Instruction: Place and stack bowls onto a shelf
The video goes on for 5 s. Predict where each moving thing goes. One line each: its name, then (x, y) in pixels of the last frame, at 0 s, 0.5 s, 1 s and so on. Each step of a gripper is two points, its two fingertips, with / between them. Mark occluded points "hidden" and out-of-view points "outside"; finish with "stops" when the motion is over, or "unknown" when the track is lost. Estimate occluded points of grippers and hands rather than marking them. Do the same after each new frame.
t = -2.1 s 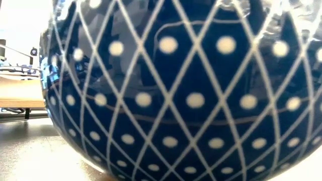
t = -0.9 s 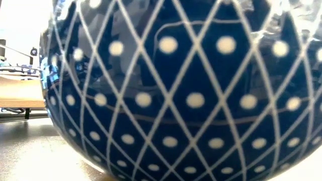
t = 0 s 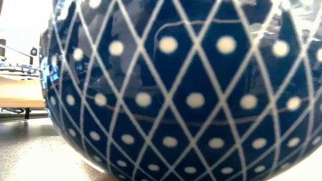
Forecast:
blue diamond-patterned bowl: (192, 76) (192, 76) (192, 76) (192, 76) (192, 76) (192, 76) (192, 76) (192, 76) (192, 76) (189, 79) (182, 85)

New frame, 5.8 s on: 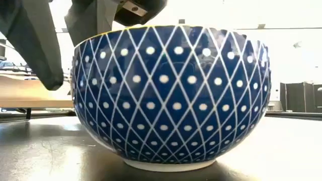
blue diamond-patterned bowl: (171, 96) (161, 64) (152, 32) (142, 0) (123, 9) (116, 21) (119, 31) (120, 42) stops
left gripper: (54, 89)/(96, 80) outside outside outside outside (108, 19)/(112, 16) (111, 29)/(115, 25) (113, 28)/(117, 26) outside outside outside
right gripper: outside outside outside outside outside (279, 7)/(283, 9) (276, 5)/(279, 7) (273, 3)/(277, 5) outside outside (253, 13)/(254, 15)

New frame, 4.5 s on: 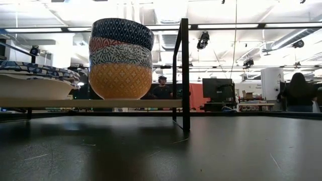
right gripper: outside (253, 13)/(254, 15) (232, 43)/(232, 45) (229, 57)/(229, 59) (236, 58)/(236, 60) (243, 45)/(243, 47) (243, 49)/(245, 53) (244, 52)/(246, 59) stops

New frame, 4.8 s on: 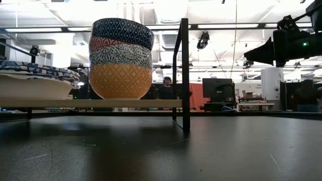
left gripper: outside outside (80, 0)/(78, 0) (78, 11)/(77, 4) (77, 26)/(77, 19) (78, 31)/(78, 25) (77, 21)/(77, 15) (75, 10)/(75, 4) (72, 7)/(72, 2) stops

